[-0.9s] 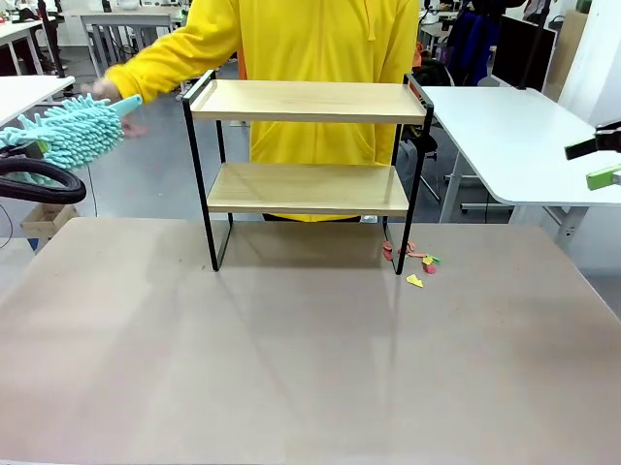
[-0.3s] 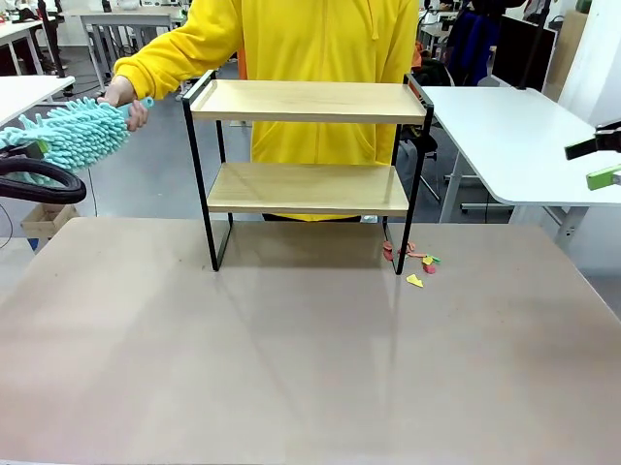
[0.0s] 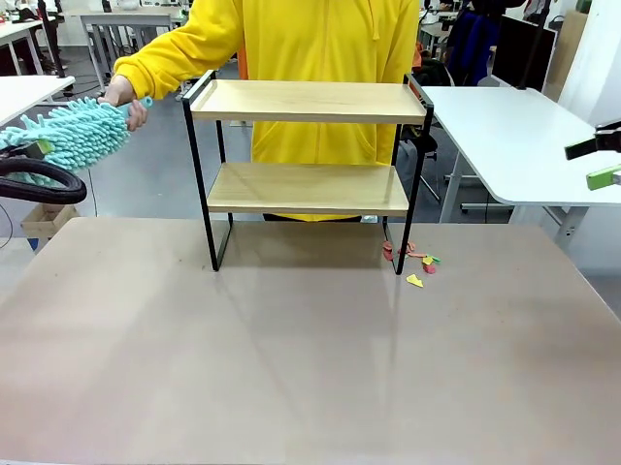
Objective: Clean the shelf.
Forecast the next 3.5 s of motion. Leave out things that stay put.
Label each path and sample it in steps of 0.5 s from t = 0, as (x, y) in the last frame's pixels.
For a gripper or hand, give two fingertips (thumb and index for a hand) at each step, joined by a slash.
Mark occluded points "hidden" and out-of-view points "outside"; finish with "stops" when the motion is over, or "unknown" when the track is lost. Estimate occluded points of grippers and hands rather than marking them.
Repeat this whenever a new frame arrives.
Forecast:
turquoise microfiber duster: (70, 137) (73, 142) (73, 143) (83, 145) (91, 148) hidden hidden hidden
left gripper: (51, 145)/(45, 172) (30, 119)/(27, 184) outside outside outside outside outside outside
human hand: (99, 101)/(124, 126) (104, 106)/(128, 129) (107, 104)/(131, 128) (121, 107)/(143, 132) (131, 113)/(149, 137) outside outside outside

